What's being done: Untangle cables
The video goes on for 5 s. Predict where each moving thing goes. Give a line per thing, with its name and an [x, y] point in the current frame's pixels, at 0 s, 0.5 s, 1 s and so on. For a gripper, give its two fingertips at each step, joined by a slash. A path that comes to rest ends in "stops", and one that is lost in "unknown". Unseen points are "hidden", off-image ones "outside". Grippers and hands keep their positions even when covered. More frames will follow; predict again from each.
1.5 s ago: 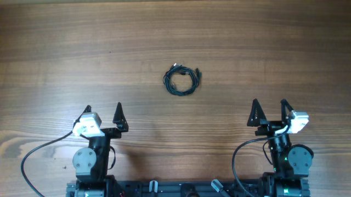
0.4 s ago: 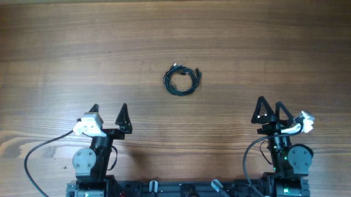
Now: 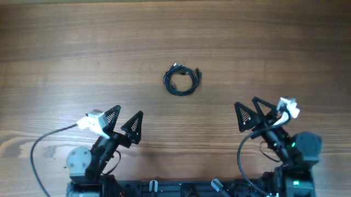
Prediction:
thin black cable: [182, 80] [182, 80] [182, 80] [182, 80] [182, 80] [182, 80] [179, 84] [177, 84] stops
robot's left gripper: [120, 106]/[140, 112] [119, 93]/[140, 87] [113, 85]/[138, 74] [112, 77]/[134, 67] [117, 89]/[136, 80] [116, 92]/[137, 83] [116, 93]/[137, 83] [117, 94]/[138, 84] [118, 95]/[137, 86] [138, 91]/[157, 88] [151, 82]/[168, 83]
robot's right gripper: [236, 103]/[253, 99] [232, 90]/[253, 89] [199, 89]/[219, 73] [163, 82]/[176, 72] [168, 92]/[180, 85] [159, 84]/[169, 79] [167, 84]/[167, 84] [167, 61]/[168, 60] [186, 87]/[201, 87] [189, 86]/[204, 86] [212, 70]/[229, 72]

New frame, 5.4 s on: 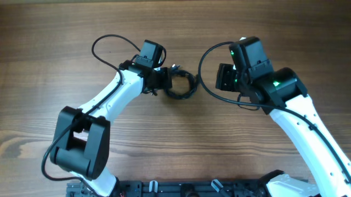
black cable: [180, 84] [181, 84] [180, 70] [169, 61] [157, 83] [153, 91] [153, 91] [153, 93] [161, 96] [173, 89] [182, 106]
thick black cable: [180, 85] [182, 85] [180, 70] [169, 61] [156, 83] [153, 92] [153, 92] [153, 94] [161, 96] [175, 87] [183, 107]
thin black cable: [177, 84] [179, 84] [178, 71] [168, 64] [154, 84] [149, 92] [149, 92] [148, 94] [155, 97] [167, 92] [179, 105]
robot's left gripper: [157, 83]/[171, 81] [165, 85]/[178, 84] [176, 85]/[176, 85] [143, 62]/[143, 62] [144, 63]/[149, 62] [103, 79]/[114, 71] [99, 87]/[111, 78] [102, 88]/[114, 79] [102, 88]/[115, 79] [104, 89]/[117, 79] [104, 93]/[117, 84]
robot's right gripper: [218, 75]/[236, 77] [216, 83]/[234, 85] [214, 84]/[232, 85] [210, 85]/[226, 84] [187, 92]/[203, 77] [168, 102]/[182, 93] [150, 110]/[159, 96] [148, 110]/[156, 98] [158, 110]/[159, 110] [175, 84]/[201, 62] [181, 100]/[205, 91]

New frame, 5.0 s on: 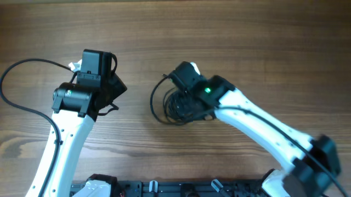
black cable: [182, 106] [183, 106] [180, 107] [175, 70] [177, 68] [168, 84] [133, 103] [127, 101] [125, 100] [132, 103] [147, 112]
thick black cable: [183, 107] [184, 107] [182, 108] [178, 68] [180, 67] [172, 84] [137, 102] [129, 105] [125, 108] [131, 112] [146, 118]
thin black cable: [179, 105] [180, 102] [178, 103] [168, 72] [171, 74] [162, 90] [124, 108] [121, 106] [119, 106] [127, 107] [146, 108]
robot's left gripper: [104, 93]/[117, 84] [111, 94]/[124, 87] [111, 94]/[124, 87] [120, 91]/[136, 83] [155, 67]/[169, 66] [160, 87]/[163, 87] [157, 76]/[162, 76] [87, 78]/[89, 78] [75, 108]/[75, 107] [76, 111]/[77, 111] [85, 110]/[93, 103]
robot's right gripper: [181, 100]/[205, 91] [191, 101]/[201, 98] [195, 100]/[195, 100] [188, 43]/[188, 43] [186, 53]/[187, 52] [233, 54]/[233, 54] [215, 67]/[231, 61] [171, 113]/[182, 94] [129, 138]/[133, 114] [136, 123]/[137, 123] [168, 74]/[168, 74]

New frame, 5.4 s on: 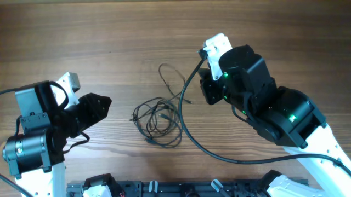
black cable: [160, 119] [161, 122] [160, 125] [159, 126] [154, 96] [169, 89] [172, 93] [175, 97] [253, 115] [284, 126] [219, 118]
thick black cable: [158, 124] [159, 124] [159, 126] [159, 127] [154, 102] [167, 90] [171, 95] [175, 99] [250, 121] [281, 132] [217, 121]
thin black cable: [161, 109] [160, 118] [157, 122] [155, 124] [152, 99] [172, 100] [174, 104] [175, 108] [245, 126] [273, 134] [212, 122]
robot's left gripper: [102, 104]/[109, 100] [101, 103]/[111, 98] [101, 104]/[111, 98] [101, 104]/[111, 98] [101, 104]/[111, 98] [101, 107]/[112, 100] [110, 94]/[120, 90] [153, 82]/[162, 81] [127, 88]/[138, 87] [128, 90]/[137, 87] [142, 95]/[151, 94]
robot's right gripper: [199, 70]/[208, 65] [158, 115]/[169, 100] [134, 129]/[138, 115] [138, 116]/[138, 116] [150, 71]/[151, 71] [165, 63]/[165, 63] [156, 66]/[157, 66] [161, 77]/[161, 77] [278, 75]/[279, 75] [291, 66]/[291, 66] [143, 70]/[158, 49]

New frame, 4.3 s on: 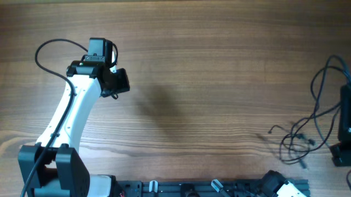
black cable: [310, 129] [245, 121] [180, 114] [168, 116] [171, 125] [178, 130] [179, 131] [179, 128] [156, 36] [229, 53] [301, 70]
thick black cable: [306, 137] [242, 126] [178, 115] [167, 113] [168, 116] [165, 118] [164, 118] [162, 119] [163, 111] [167, 113] [171, 115]
thin black cable: [297, 140] [236, 127] [176, 114] [166, 111] [169, 111] [167, 113] [167, 114] [166, 114] [167, 113] [168, 112] [169, 110]
robot's left gripper: [116, 89]/[126, 86] [141, 94]/[151, 93] [141, 95]/[152, 94] [114, 142]/[131, 135] [144, 130]/[156, 127] [99, 108]/[108, 99] [96, 111]/[108, 100] [96, 112]/[108, 101] [101, 114]/[114, 103] [134, 109]/[148, 104] [133, 110]/[148, 104]
robot's right gripper: [344, 82]/[344, 82] [153, 41]/[154, 41] [180, 97]/[206, 75] [171, 97]/[196, 77] [176, 113]/[194, 89] [166, 103]/[191, 90] [175, 110]/[187, 101] [182, 109]/[182, 109] [170, 6]/[170, 6] outside outside

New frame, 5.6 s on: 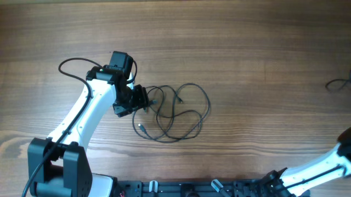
black cable: [341, 83] [337, 93] [337, 93] hidden [341, 96] hidden hidden hidden hidden hidden hidden
robot's left gripper: [133, 112]/[148, 106] [133, 112]/[148, 106] [133, 112]/[148, 106] [133, 110]/[149, 104] [133, 110]/[149, 103] [133, 109]/[149, 103] [133, 106]/[146, 100] [101, 100]/[110, 93] [92, 107]/[106, 97] stops
robot's right gripper: outside outside [313, 56]/[329, 78] [308, 88]/[308, 88] [316, 91]/[317, 92] outside [290, 71]/[298, 81] [236, 72]/[248, 73] [190, 107]/[213, 101] [195, 114]/[206, 119] [201, 116]/[211, 119]

